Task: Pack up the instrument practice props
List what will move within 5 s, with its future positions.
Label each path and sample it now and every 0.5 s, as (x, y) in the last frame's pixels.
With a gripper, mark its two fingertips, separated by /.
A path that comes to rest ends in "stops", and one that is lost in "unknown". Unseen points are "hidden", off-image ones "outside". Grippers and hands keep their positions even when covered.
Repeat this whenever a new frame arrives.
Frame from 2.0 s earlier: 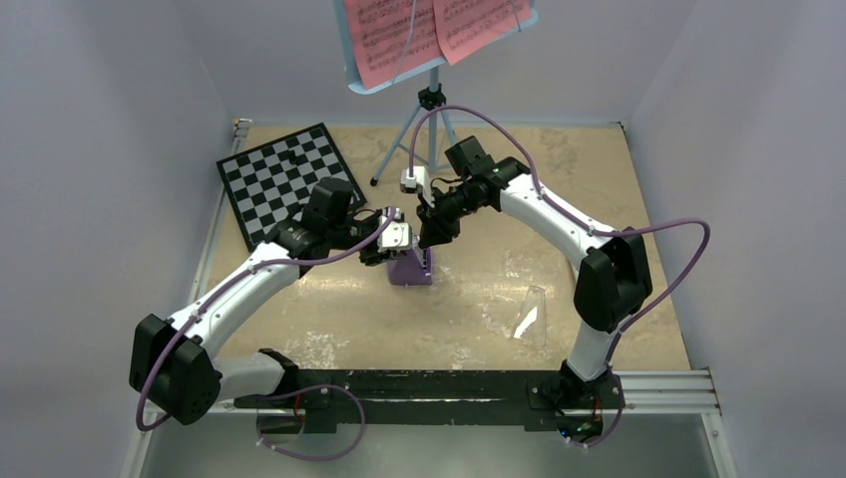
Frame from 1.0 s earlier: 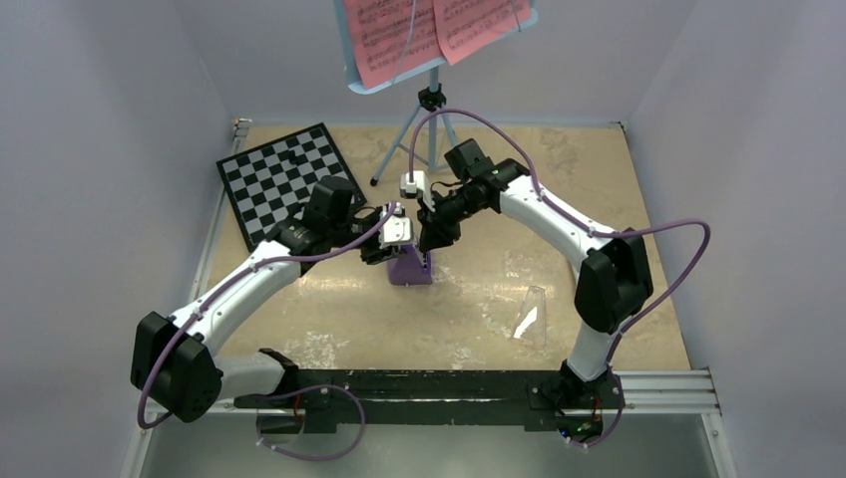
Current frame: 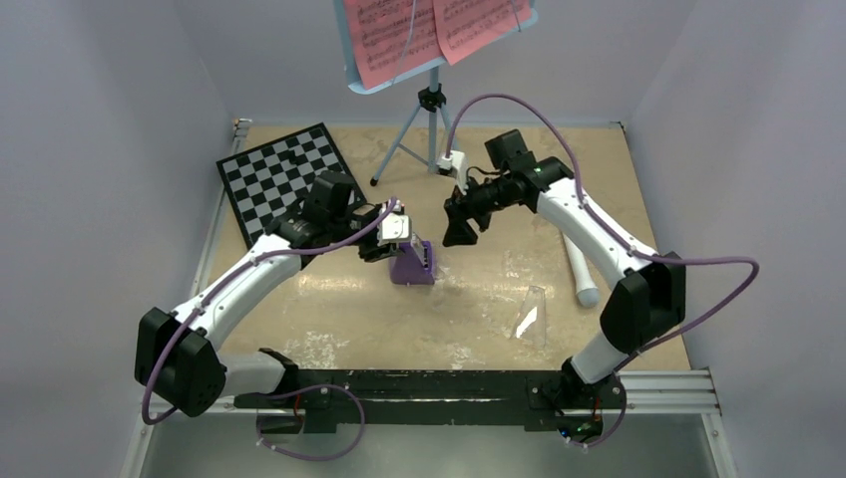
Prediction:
robot's right gripper: (443, 244)/(450, 223) (512, 261)/(543, 250) (518, 265)/(550, 258) (516, 262)/(547, 256) (517, 256)/(547, 255) (522, 258)/(553, 257) (529, 261)/(563, 257) (532, 256)/(560, 249) (533, 259)/(566, 248) (572, 273)/(602, 261) (594, 281)/(621, 267)

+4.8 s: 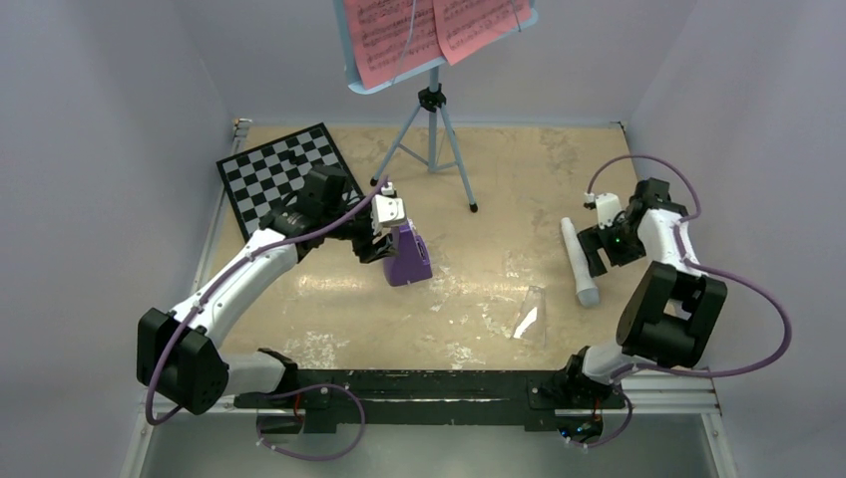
white toy microphone: (579, 261) (561, 263) (551, 263) stops
robot's left gripper: (394, 226)/(398, 252) (394, 226)/(397, 253) (396, 223)/(399, 249) (395, 223)/(399, 250) (394, 223)/(399, 252) (396, 226)/(401, 254) (395, 217)/(401, 245) (401, 211)/(406, 247) (516, 298)/(510, 330) (532, 271)/(560, 300) (515, 304)/(543, 331)
robot's right gripper: (591, 275)/(621, 261) (588, 288)/(615, 272) (588, 286)/(615, 271) (589, 245)/(621, 235) (508, 248)/(536, 240) (508, 254)/(537, 257) (534, 252)/(566, 252) (526, 255)/(559, 244) (553, 186)/(593, 186) (566, 199)/(609, 198) (565, 196)/(607, 199)

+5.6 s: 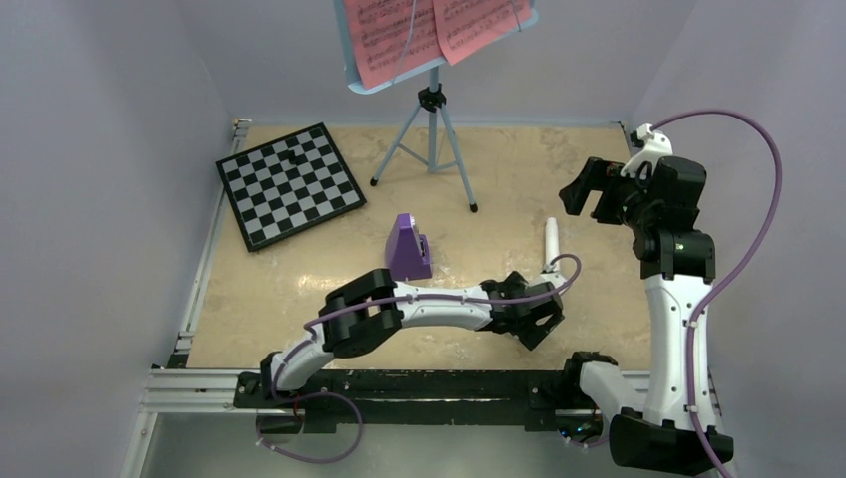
clear plastic metronome cover: (530, 316) (516, 318) (510, 319) (512, 320) (512, 316) (491, 306) stops
robot's left gripper: (504, 307)/(531, 334) (455, 307)/(477, 332) (465, 309)/(471, 348) (509, 294)/(517, 331) (499, 301)/(506, 326) (451, 306)/(473, 320) (466, 310)/(498, 323) (416, 282)/(436, 313) (396, 275)/(416, 307) stops
robot's right gripper: (563, 191)/(603, 196) (555, 204)/(593, 209) (554, 220)/(593, 223) (559, 227)/(600, 230) (561, 226)/(602, 230) (537, 240)/(570, 252) (521, 255)/(554, 266) (489, 295)/(524, 302) (484, 306)/(522, 313) (481, 304)/(515, 309) (482, 307)/(508, 311)

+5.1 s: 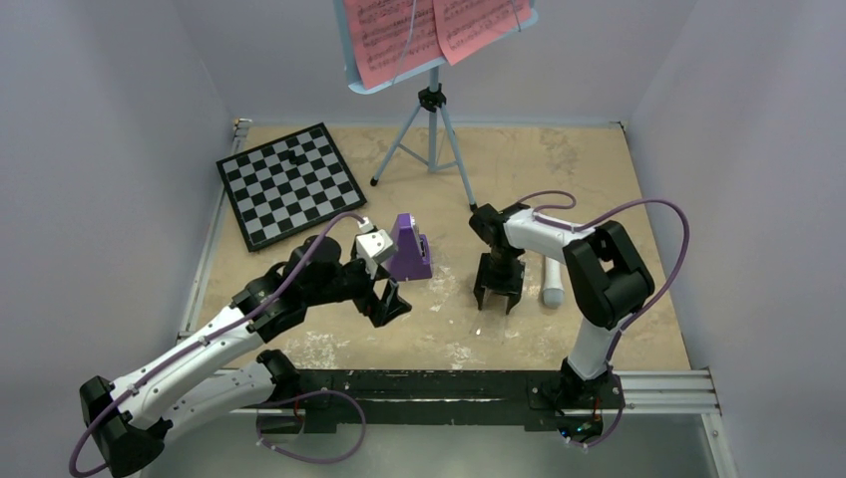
purple metronome: (408, 250) (408, 250) (408, 250) (408, 250) (408, 250) (408, 250) (408, 253) (404, 278) (402, 290) stops
clear plastic metronome cover: (496, 305) (494, 282) (490, 254) (482, 235) (473, 220) (474, 215) (475, 221) (462, 249) (449, 265) (440, 272) (426, 277)
robot's left gripper: (390, 275)/(410, 305) (382, 272)/(397, 311) (381, 249)/(384, 297) (405, 203)/(407, 243) (404, 208)/(404, 238) (410, 216)/(409, 235) (412, 218)/(411, 237) (407, 248)/(401, 266) (406, 259)/(397, 278) (412, 263)/(402, 283) (414, 260)/(406, 281)
robot's right gripper: (485, 307)/(505, 311) (481, 283)/(503, 282) (483, 251)/(497, 231) (464, 239)/(472, 214) (460, 231)/(468, 206) (470, 226)/(481, 203) (473, 226)/(484, 203) (466, 254)/(471, 229) (448, 278)/(448, 253) (440, 281)/(442, 256) (414, 283)/(417, 258)

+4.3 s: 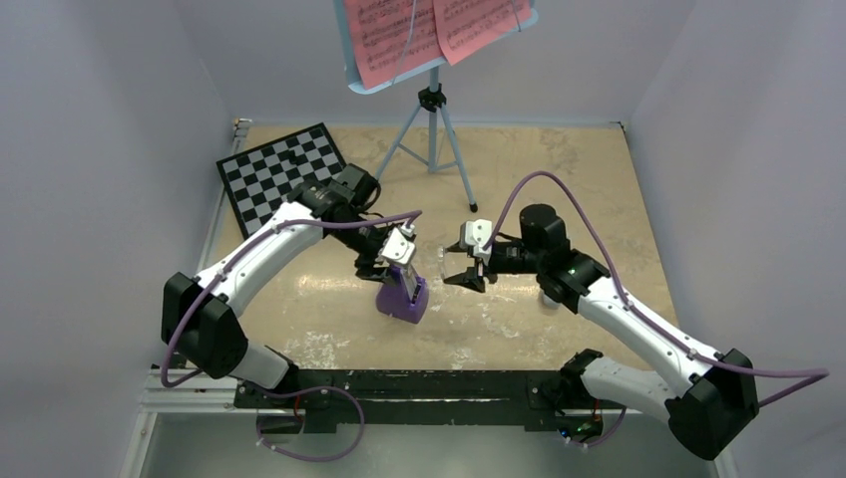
clear plastic metronome cover: (444, 268) (430, 277) (419, 276) (419, 278) (418, 279) (418, 281) (418, 281) (416, 280) stops
robot's right gripper: (444, 277)/(446, 252) (421, 289)/(423, 265) (412, 282)/(416, 258) (413, 284)/(419, 260) (414, 284)/(421, 261) (413, 289)/(419, 266) (412, 287)/(418, 264) stops

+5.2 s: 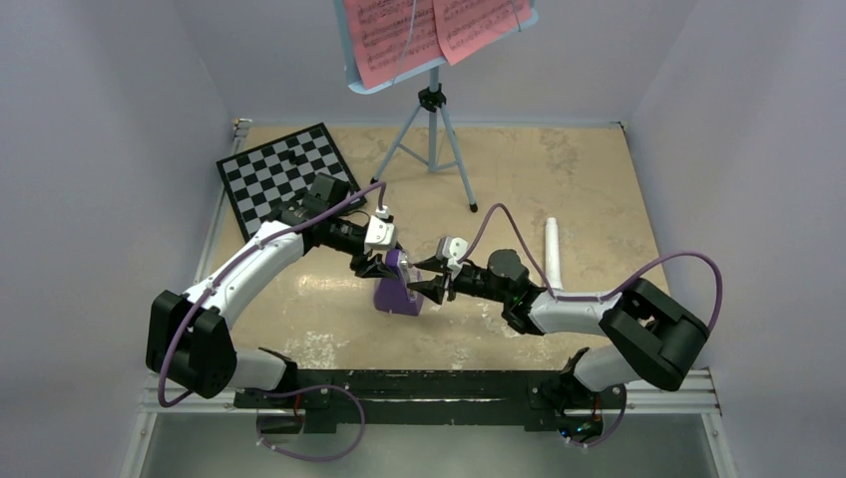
robot's right gripper: (407, 284)/(412, 267) (409, 291)/(415, 269) (412, 283)/(421, 252) (409, 293)/(413, 257) (407, 284)/(410, 253) (405, 279)/(407, 260) stops

